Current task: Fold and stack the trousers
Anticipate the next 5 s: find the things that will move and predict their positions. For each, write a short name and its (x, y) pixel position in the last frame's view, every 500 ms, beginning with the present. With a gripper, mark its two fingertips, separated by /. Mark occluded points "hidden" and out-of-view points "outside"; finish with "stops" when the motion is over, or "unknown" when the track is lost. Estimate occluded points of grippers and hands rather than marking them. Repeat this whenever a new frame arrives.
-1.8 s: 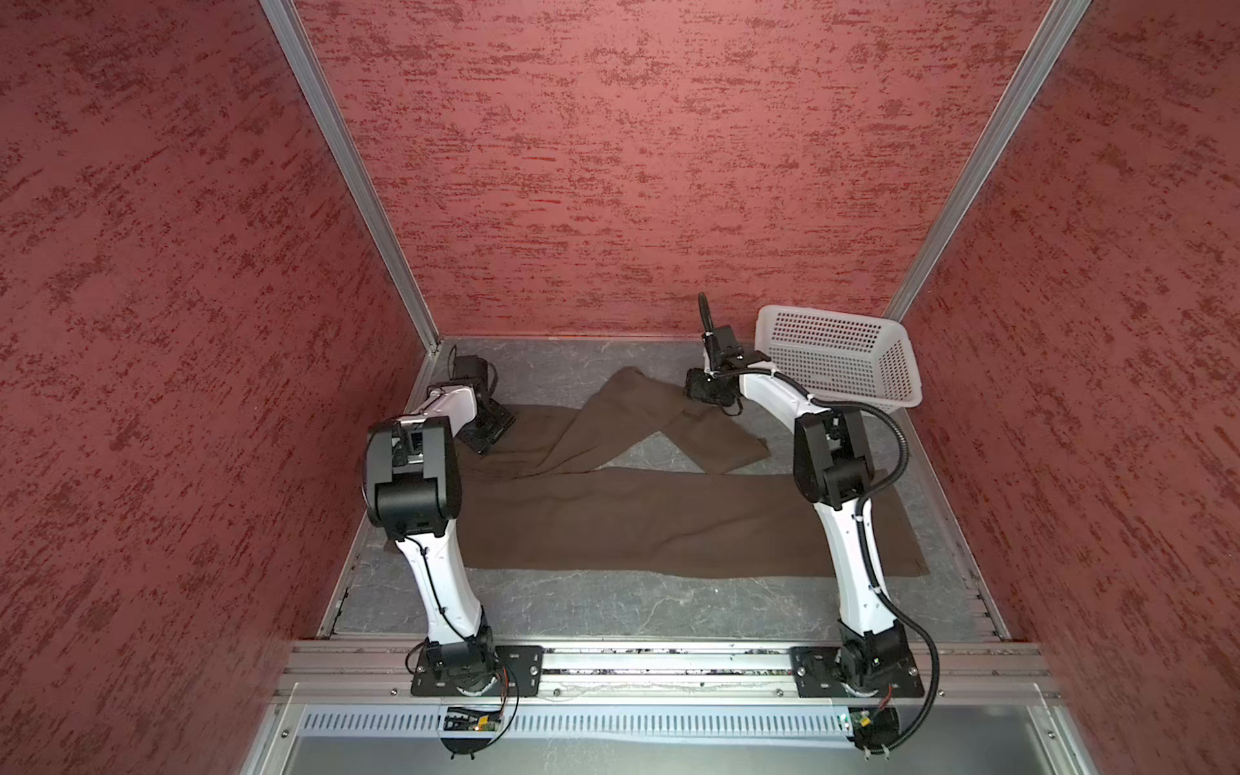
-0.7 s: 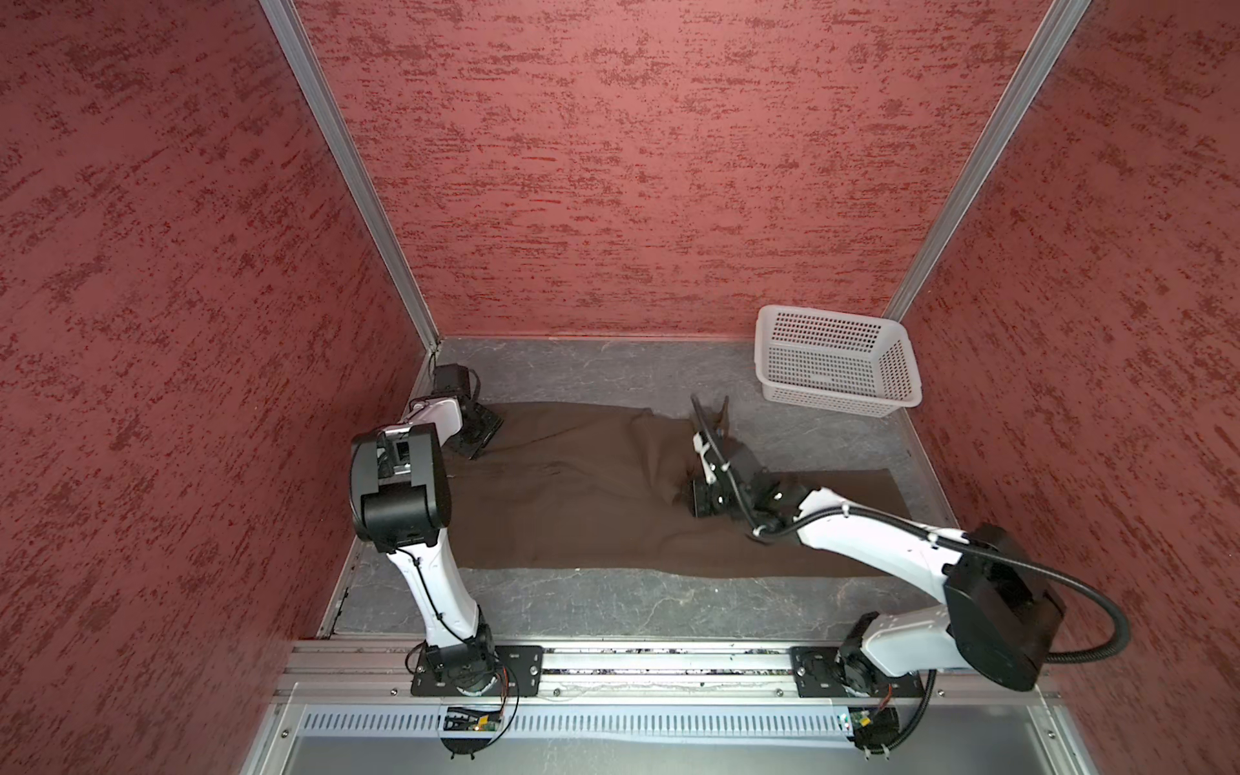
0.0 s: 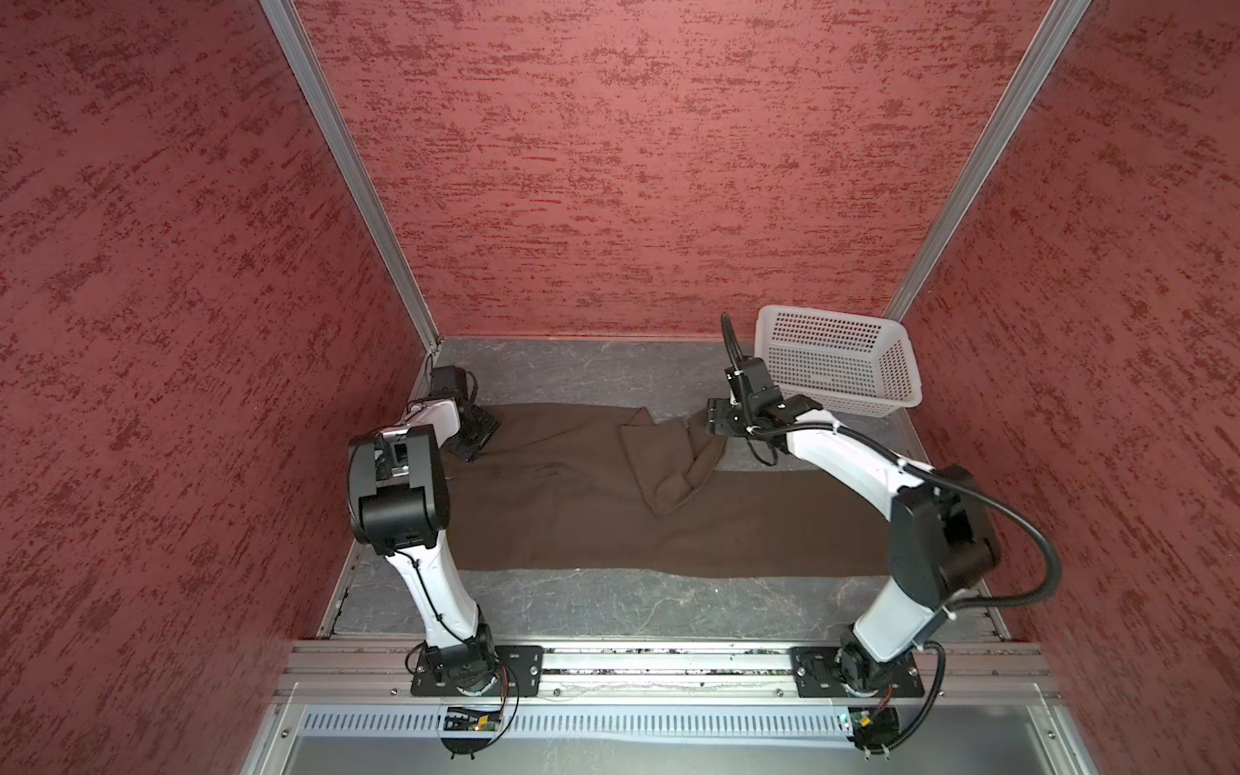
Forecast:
robot's left gripper: (476, 452)/(491, 432) (476, 452)/(491, 431) (476, 452)/(491, 431) (476, 453)/(491, 433) (518, 462)/(542, 447) (549, 510)/(572, 504) (542, 536)/(564, 526) (524, 566)/(537, 561) (554, 508)/(569, 503) (595, 535)/(605, 533) (566, 577)/(575, 575)
robot's right gripper: (711, 416)/(744, 418) (733, 427)/(734, 427) (823, 385)/(830, 389) (864, 470)/(889, 492) (831, 460)/(842, 468) (828, 445)/(835, 452) (846, 451)/(846, 453) (861, 461)/(861, 461) (851, 439)/(851, 440) (832, 445)/(833, 447) (861, 441)/(862, 442)

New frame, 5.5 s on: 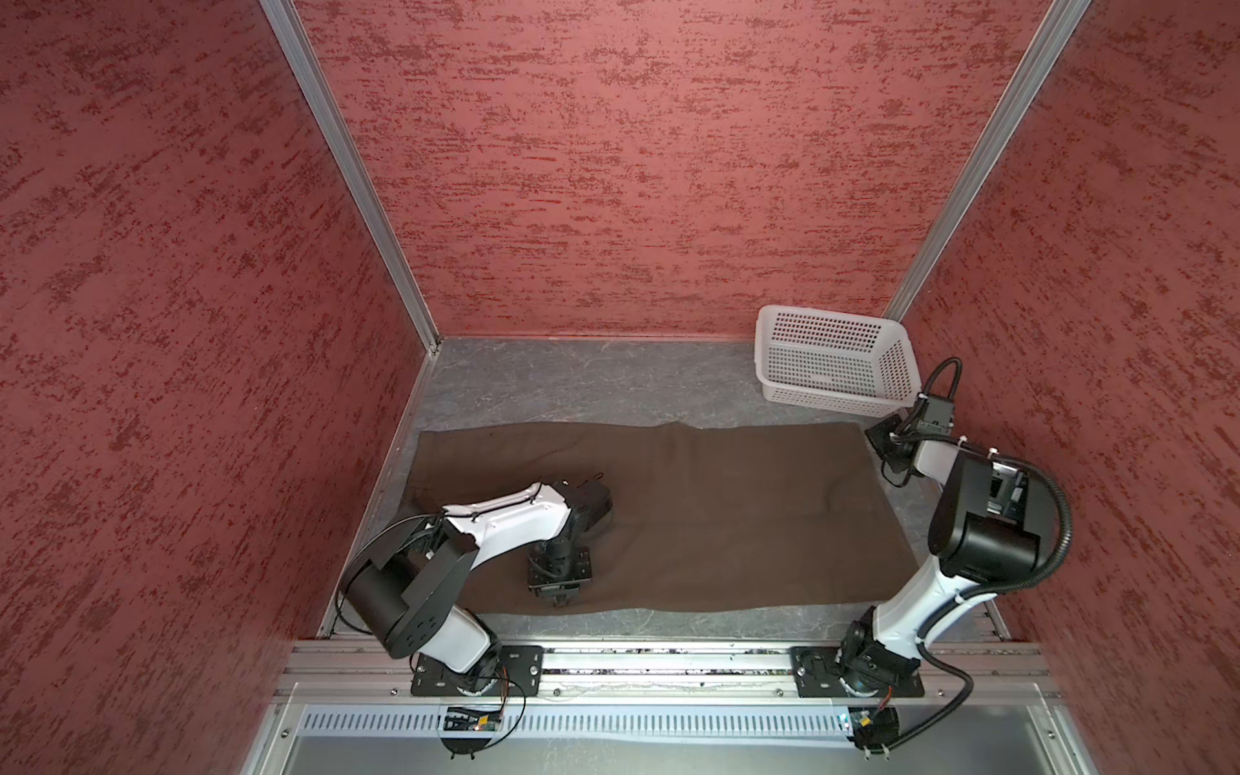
robot's left gripper: (556, 604)/(565, 603) (572, 511)/(589, 506) (517, 479)/(544, 457) (511, 452)/(531, 434) (509, 442)/(532, 423) (463, 457)/(493, 428) (466, 456)/(487, 437) (475, 443)/(475, 443) stops
robot's right gripper: (874, 436)/(875, 438) (840, 457)/(844, 462) (838, 434)/(844, 439) (844, 431)/(848, 437) (877, 442)/(887, 456) (867, 445)/(880, 461) (867, 450)/(867, 451) (882, 436)/(882, 436) (866, 445)/(882, 461) (856, 456)/(857, 457) (873, 424)/(873, 424)

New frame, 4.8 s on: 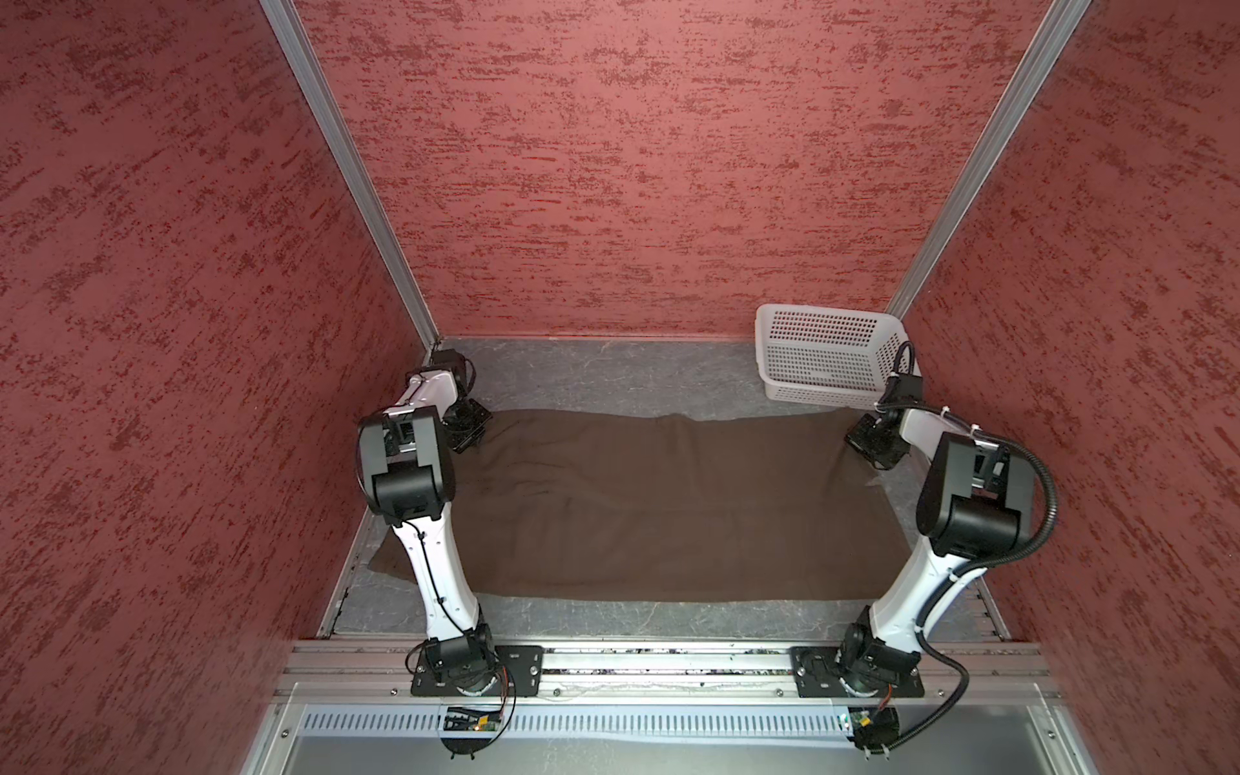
robot's left gripper: (476, 444)/(476, 443) (476, 444)/(476, 443) (477, 446)/(477, 445) (462, 437)/(476, 422) (467, 445)/(482, 430) (445, 473)/(459, 453) (434, 494)/(446, 474) (449, 495)/(461, 475) (449, 502)/(461, 481) (436, 526)/(456, 494) (425, 565)/(451, 520)
robot's right gripper: (860, 451)/(861, 451) (881, 415)/(881, 415) (882, 455)/(882, 456) (891, 452)/(914, 474) (883, 483)/(912, 512) (882, 502)/(916, 547) (896, 518)/(925, 569) (925, 556)/(939, 594) (914, 580)/(920, 599) (911, 566)/(912, 568) (911, 527)/(912, 529)

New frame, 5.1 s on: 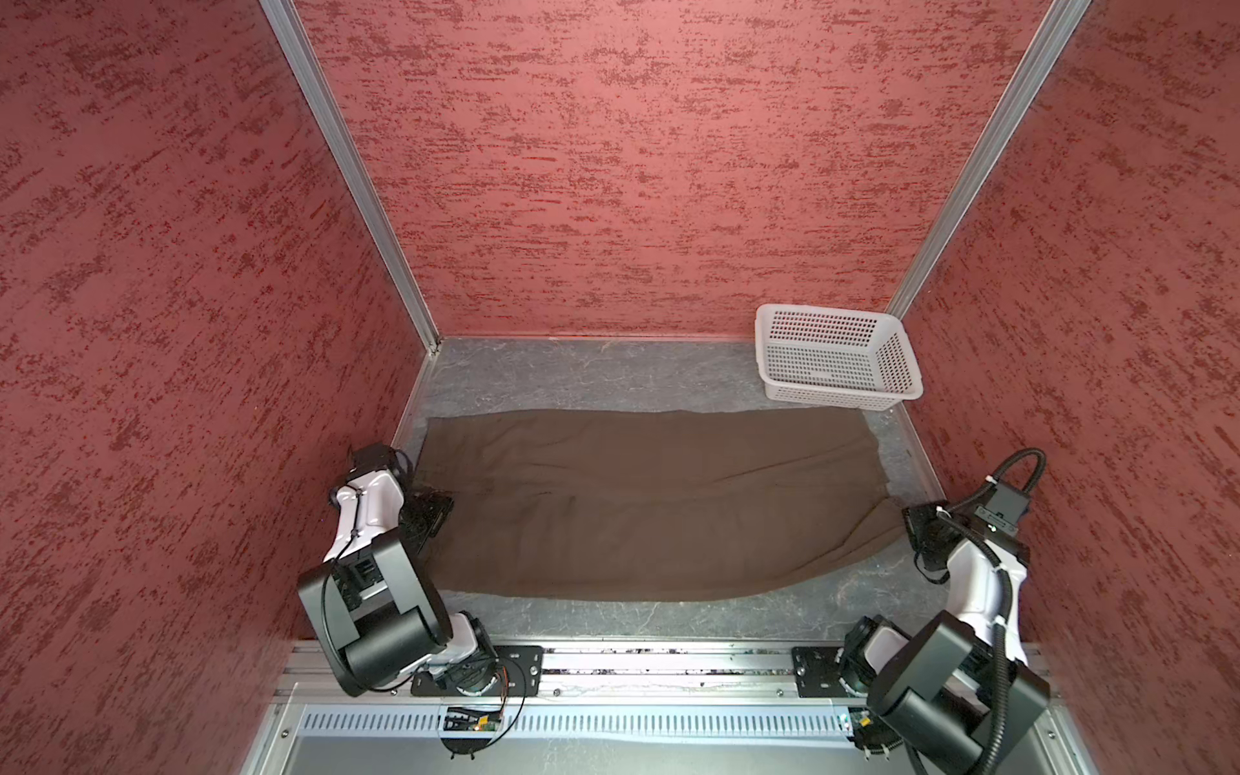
brown trousers: (647, 502) (647, 502) (643, 479) (640, 469) (642, 467) (643, 470) (643, 467) (648, 465) (649, 463) (646, 462) (633, 457)
robot's left gripper: (418, 574)/(444, 525) (420, 584)/(433, 545) (406, 544)/(407, 542) (384, 511)/(384, 508) (382, 486)/(383, 484) (396, 476)/(396, 473) (408, 453)/(409, 450) (425, 451)/(426, 448) (429, 445)/(430, 443) (428, 436)/(430, 434) (424, 424)/(438, 397)
robot's right gripper: (908, 524)/(909, 526) (900, 526)/(901, 528) (919, 501)/(919, 503) (951, 455)/(951, 457) (954, 439)/(954, 441) (932, 448)/(932, 450) (911, 438)/(911, 440) (891, 431)/(891, 432) (864, 423)/(865, 425) (869, 433)/(870, 437) (871, 432)/(873, 438)

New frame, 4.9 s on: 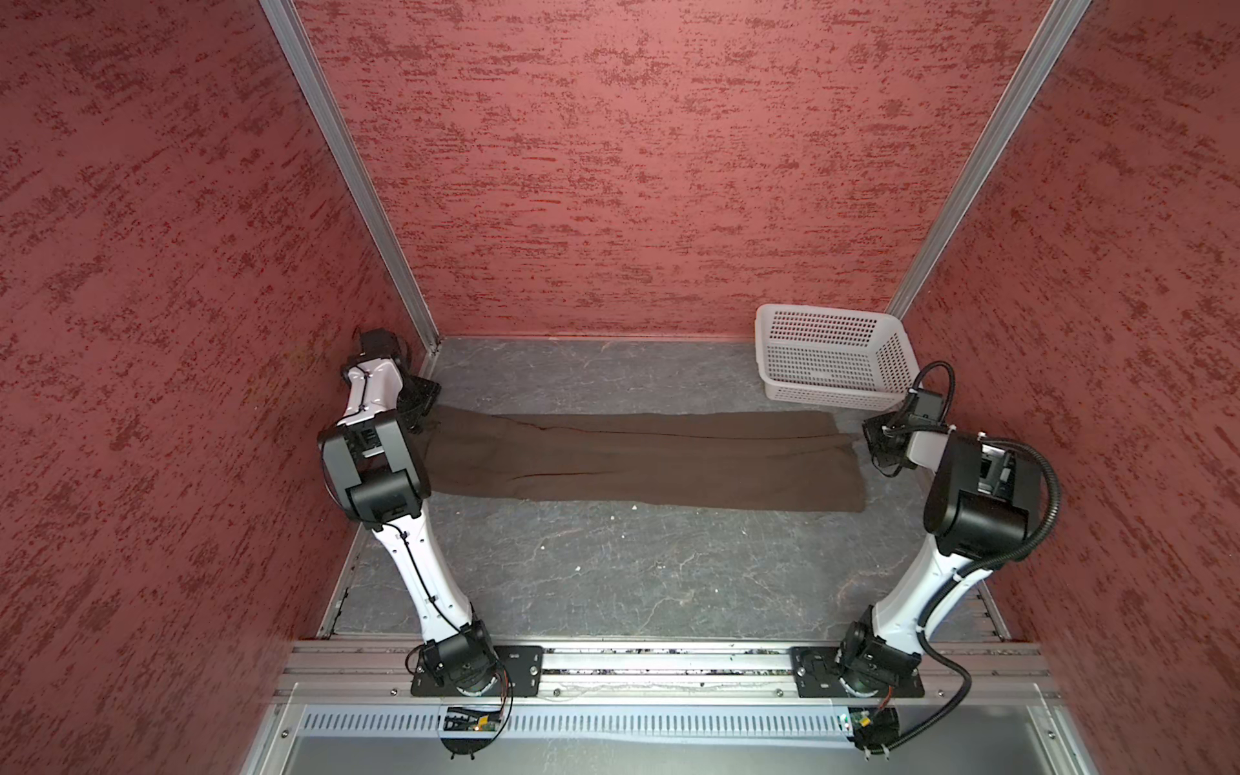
brown trousers: (634, 457) (629, 457) (625, 457) (622, 448) (620, 441) (618, 436) (620, 449) (623, 466) stops
robot's left gripper: (421, 429)/(434, 402) (456, 404)/(472, 382) (568, 444)/(569, 443) (593, 460)/(595, 459) (590, 389)/(593, 387) (586, 434)/(590, 432) (588, 472)/(592, 470) (600, 496)/(605, 494) (707, 431)/(714, 429) (732, 476)/(739, 475) (730, 480)/(738, 480)
robot's right gripper: (871, 432)/(873, 438) (865, 431)/(867, 433) (759, 451)/(760, 451) (734, 438)/(734, 438) (743, 385)/(743, 385) (740, 446)/(740, 446) (762, 485)/(762, 485) (802, 497)/(802, 497) (871, 497)/(886, 518) (861, 487)/(880, 514) (852, 475)/(861, 489)

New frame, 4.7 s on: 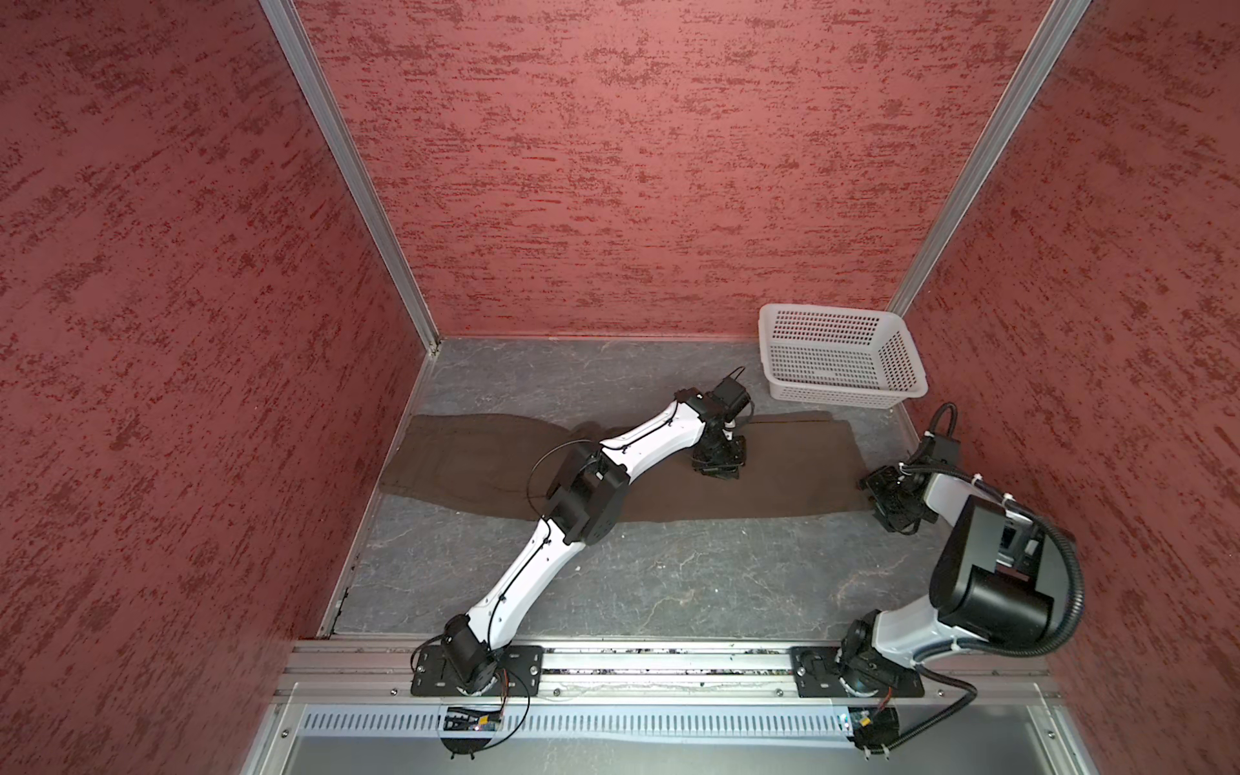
brown trousers: (628, 467) (626, 467) (624, 461) (611, 461) (585, 461) (575, 461) stops
robot's left gripper: (731, 477)/(739, 477) (730, 480)/(738, 479) (730, 474)/(738, 473) (723, 442)/(730, 439) (620, 433)/(626, 428) (575, 476)/(580, 471) (574, 475)/(578, 471) (568, 474)/(579, 463) (570, 453)/(597, 435) (590, 459)/(620, 445) (600, 466)/(634, 456)
robot's right gripper: (857, 486)/(874, 512) (849, 475)/(849, 477) (871, 428)/(872, 429) (873, 421)/(874, 422) (746, 381)/(748, 382) (644, 423)/(646, 423) (614, 440)/(616, 440) (599, 480)/(613, 477) (636, 430)/(659, 423) (706, 455)/(729, 461) (702, 466)/(722, 475)

